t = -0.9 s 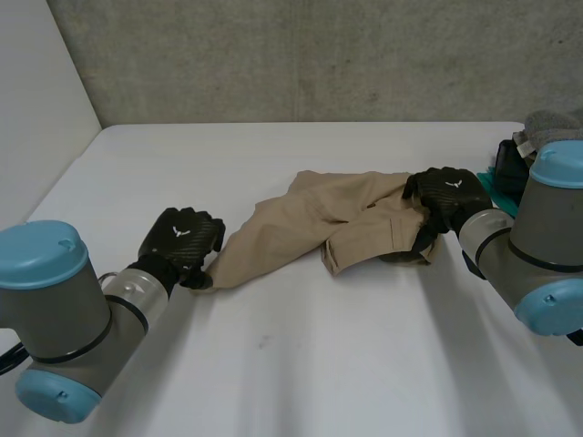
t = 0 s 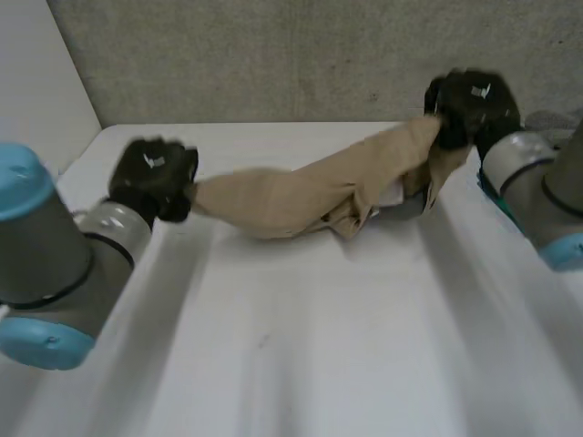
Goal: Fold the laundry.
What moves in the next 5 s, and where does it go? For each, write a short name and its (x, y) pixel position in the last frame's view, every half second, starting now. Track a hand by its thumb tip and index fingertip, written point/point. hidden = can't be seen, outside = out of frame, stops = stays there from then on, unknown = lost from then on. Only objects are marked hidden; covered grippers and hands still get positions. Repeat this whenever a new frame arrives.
khaki shorts: (335, 185) (344, 202) (352, 213) (355, 208) (301, 105) (296, 241) (305, 258) (308, 264) (305, 263) (301, 258) (297, 252)
left robot hand: (182, 213)/(193, 182) (205, 202)/(215, 172) (221, 193)/(230, 163) (221, 185)/(230, 158) outside (181, 103)/(185, 84) (187, 105)/(202, 25) (220, 298)/(252, 226) (214, 368)/(249, 310) (222, 335)/(257, 273) (235, 387)/(268, 335)
right robot hand: (443, 143)/(431, 114) (456, 172)/(435, 116) (453, 211)/(429, 148) (408, 273)/(397, 252) outside (409, 129)/(404, 102) (421, 143)/(398, 75) (459, 271)/(420, 226) (453, 313)/(407, 276) (426, 282)/(394, 252) (412, 261)/(388, 239)

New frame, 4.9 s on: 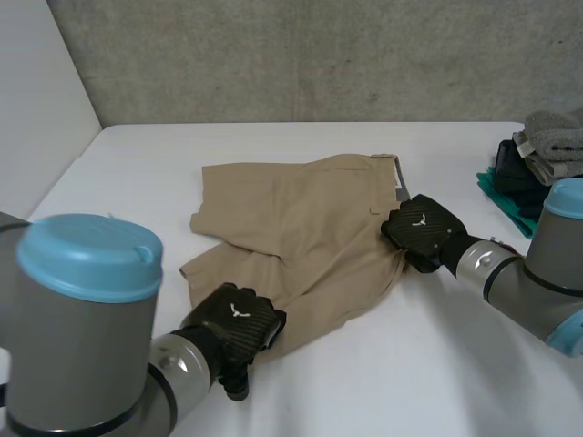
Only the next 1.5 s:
khaki shorts: (298, 253) (295, 247) (301, 239) (327, 254)
left robot hand: (238, 395)/(271, 342) (223, 352)/(256, 305) (221, 313)/(246, 277) (224, 266)/(247, 234)
right robot hand: (412, 261)/(387, 239) (411, 259)/(391, 239) (435, 276)/(415, 262) (435, 243)/(420, 222)

